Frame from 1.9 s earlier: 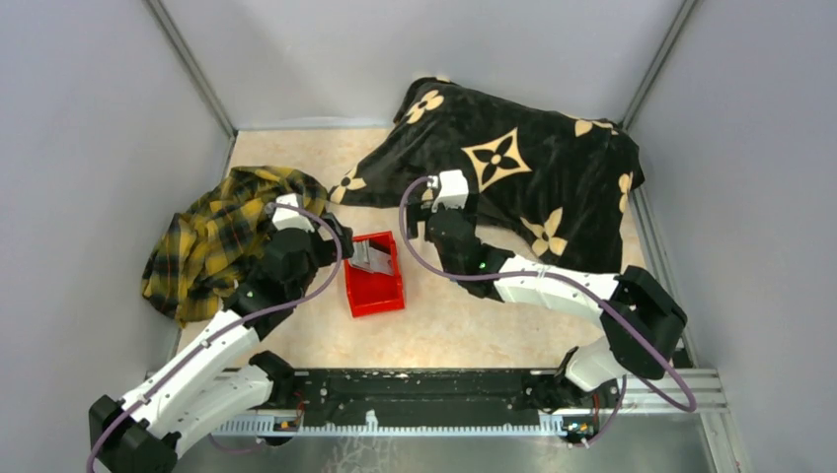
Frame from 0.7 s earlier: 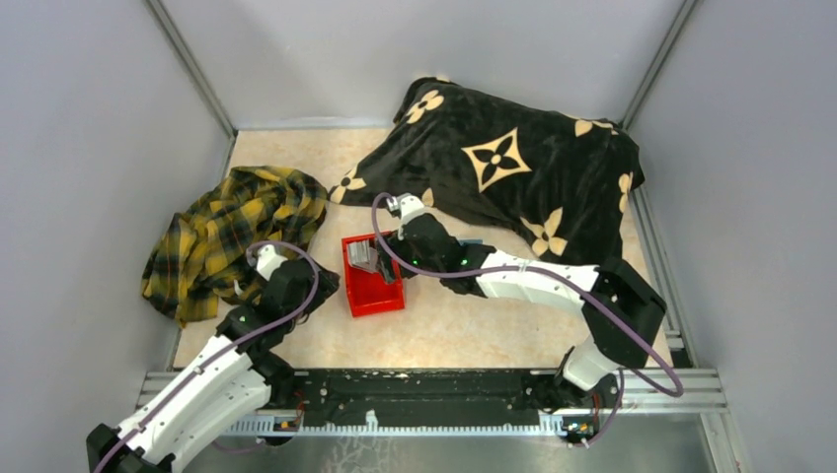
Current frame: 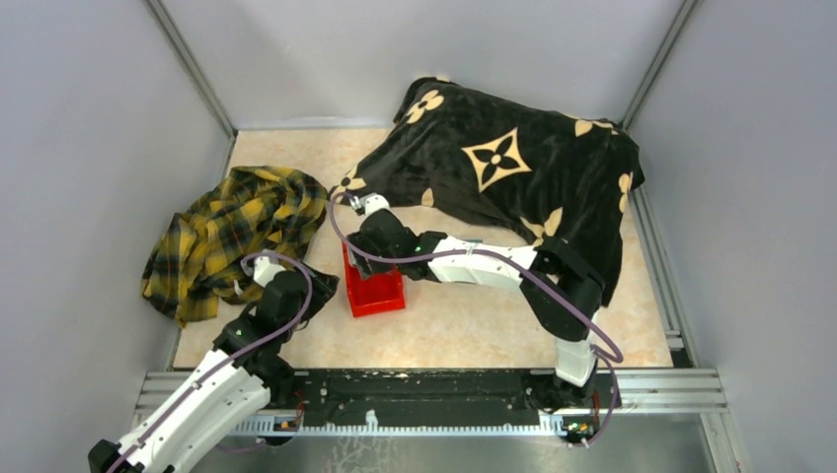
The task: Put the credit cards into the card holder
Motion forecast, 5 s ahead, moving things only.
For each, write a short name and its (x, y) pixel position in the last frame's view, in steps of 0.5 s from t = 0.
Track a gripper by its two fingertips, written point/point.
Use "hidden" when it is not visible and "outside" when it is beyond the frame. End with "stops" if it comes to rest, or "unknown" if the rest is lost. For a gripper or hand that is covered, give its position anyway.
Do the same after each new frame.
grey credit card with black stripe: hidden hidden hidden hidden hidden hidden hidden (370, 259) (392, 272) (422, 290) (419, 296)
robot's left gripper: (321, 292)/(336, 277) (323, 297)/(335, 283) (327, 298)/(338, 286) (331, 298)/(340, 288) (332, 299)/(341, 289) (332, 298)/(341, 288) (331, 300)/(340, 290) (320, 284)/(333, 271) (347, 255)/(363, 255) (390, 269)/(397, 284) (408, 286)/(412, 302)
robot's right gripper: (358, 265)/(382, 254) (363, 263)/(381, 255) (367, 263)/(379, 258) (364, 267)/(378, 262) (370, 271)/(380, 266) (374, 269)/(379, 266) (385, 263)/(385, 262) (391, 249)/(392, 249) (419, 268)/(419, 267) (435, 291)/(436, 290) (426, 297)/(426, 296)

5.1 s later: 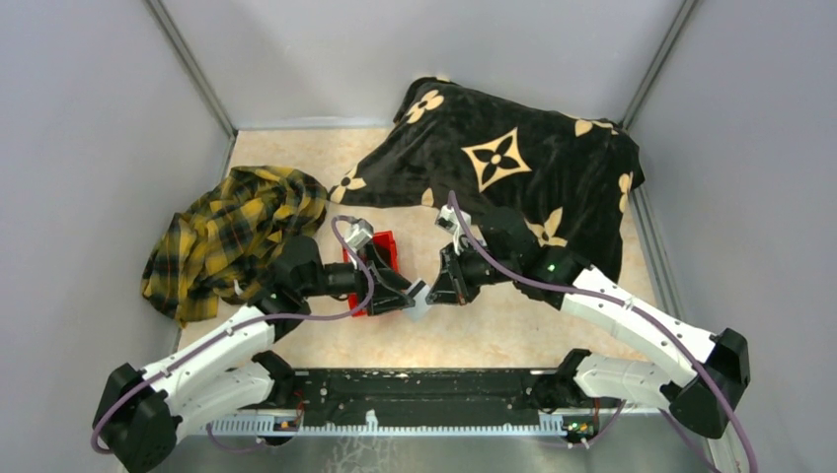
grey credit card with black stripe: (417, 298) (417, 300) (419, 294) (430, 282) (437, 276) (462, 261) (480, 256) (489, 258) (494, 259) (491, 259) (487, 257)
robot's left gripper: (412, 286)/(414, 302) (418, 299)/(418, 301) (421, 295)/(421, 295) (430, 281)/(430, 281) (436, 275)/(436, 275) (441, 254)/(451, 253) (438, 257)/(453, 256) (437, 265)/(452, 264) stops
robot's right gripper: (427, 297)/(427, 297) (427, 297)/(427, 297) (429, 287)/(440, 279) (434, 285)/(446, 279) (436, 275)/(436, 275) (460, 258)/(460, 258) (504, 258)/(505, 258) (501, 263)/(501, 263) (492, 260)/(492, 260) (487, 262)/(487, 262) (481, 259)/(481, 259)

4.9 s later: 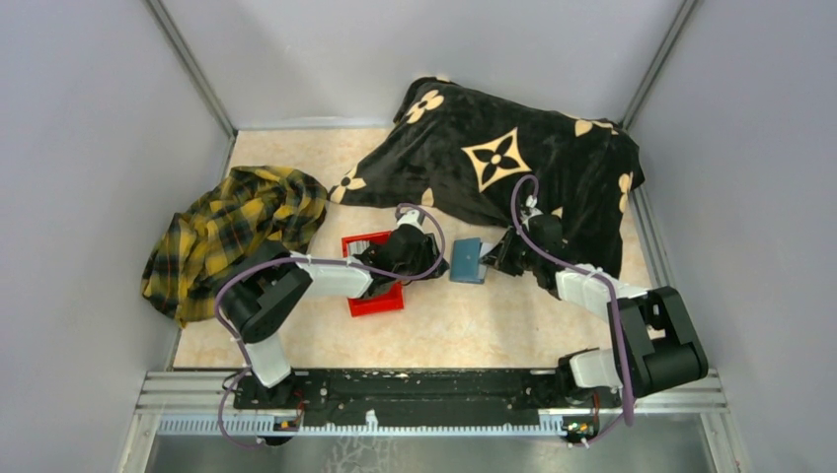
grey credit card with black stripe: (488, 257) (482, 253) (470, 253) (459, 255) hidden hidden hidden hidden hidden (413, 275) (410, 277)
blue card holder: (467, 261) (466, 260) (467, 259) (457, 263) (453, 264) (441, 268) (427, 273) (421, 277) (416, 279) (412, 281) (409, 282)
red plastic bin: (373, 273) (373, 273) (373, 273) (369, 275) (360, 276) stops
robot's left gripper: (436, 266)/(448, 265) (439, 268)/(450, 268) (439, 270)/(449, 269) (425, 280)/(438, 280) (407, 283)/(421, 283) (405, 268)/(420, 267) (398, 267)/(413, 266) (390, 275)/(407, 274) (383, 279)/(401, 276) stops
robot's right gripper: (482, 259)/(482, 260) (475, 253)/(475, 253) (463, 255)/(464, 255) (454, 257)/(454, 257) (447, 257)/(447, 257) (432, 258)/(433, 258) (415, 263)/(416, 263) (412, 266)/(412, 266) (409, 271)/(410, 271) stops

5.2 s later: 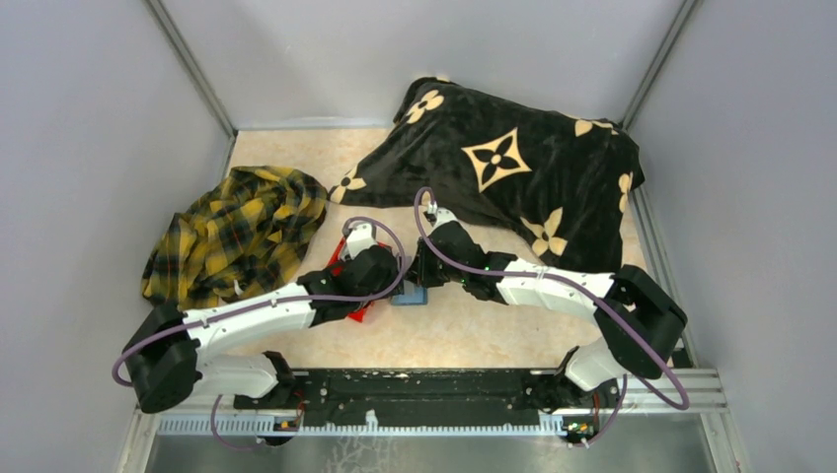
grey credit card with black stripe: (409, 278) (408, 277) (407, 276) (405, 273) (406, 273) (419, 278) (435, 279) (451, 281) stops
blue card holder: (408, 282) (406, 282) (405, 282) (404, 281) (404, 279) (415, 278) (429, 279) (443, 279) (450, 280) stops
robot's left gripper: (383, 280)/(401, 277) (382, 292)/(398, 289) (380, 300)/(396, 298) (379, 296)/(394, 294) (383, 287)/(388, 286) (395, 287)/(395, 287) (424, 286)/(424, 286) (430, 288)/(430, 288) stops
robot's right gripper: (405, 275)/(406, 275) (403, 278)/(404, 278) (399, 276)/(400, 276) (400, 275)/(400, 275) (403, 283)/(403, 283) (420, 283)/(420, 283) (440, 277)/(440, 277) (461, 288)/(461, 288) (459, 281)/(459, 281) stops

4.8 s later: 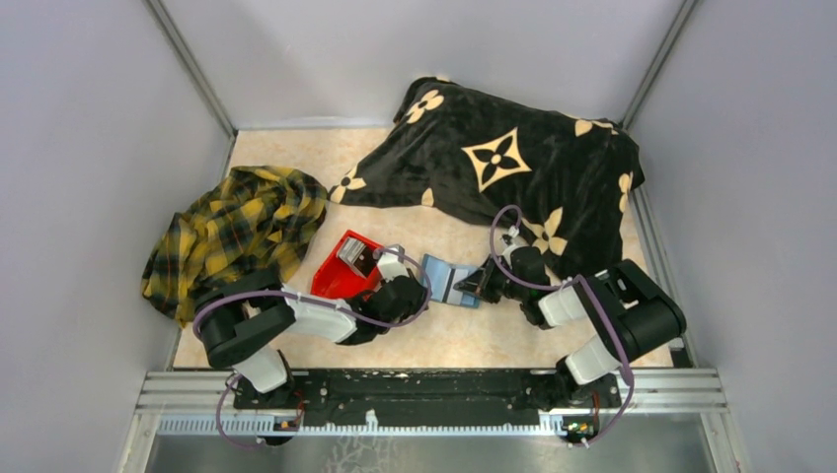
robot's left gripper: (429, 291)/(429, 291) (431, 289)/(431, 289) (430, 288)/(430, 288) (431, 287)/(431, 287) (431, 287)/(431, 287) (433, 288)/(433, 288) (432, 289)/(442, 287) (416, 295)/(435, 291) (391, 292)/(407, 289) (388, 281)/(400, 279) (399, 274)/(410, 273)

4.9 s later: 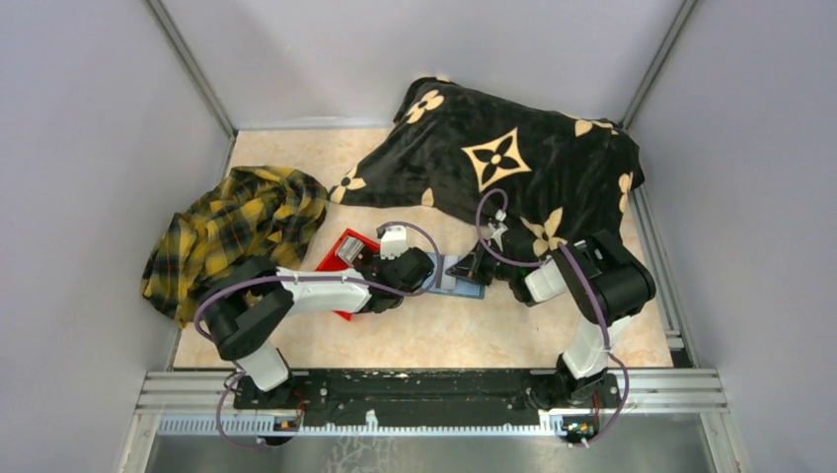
grey credit card with black stripe: (446, 272) (445, 272) (443, 273) (454, 271) (465, 269) (474, 268) (486, 268) (498, 269) (506, 274) stops
blue card holder: (454, 276) (454, 276) (455, 276) (464, 271) (473, 267) (481, 264) (494, 266) (508, 269) (516, 273) stops
robot's left gripper: (396, 275)/(408, 274) (406, 272)/(417, 271) (408, 270)/(419, 270) (415, 273)/(424, 272) (423, 278)/(432, 277) (431, 278)/(439, 277) (438, 278)/(446, 277) (441, 279)/(448, 278) (445, 280)/(453, 279) (454, 283)/(462, 282) (457, 290)/(466, 290)
robot's right gripper: (448, 272)/(448, 272) (446, 272)/(446, 272) (437, 267)/(449, 271) (437, 264)/(453, 268) (450, 261)/(468, 264) (453, 261)/(476, 262) (452, 258)/(478, 261) (477, 258)/(504, 263) (487, 266)/(515, 270) stops

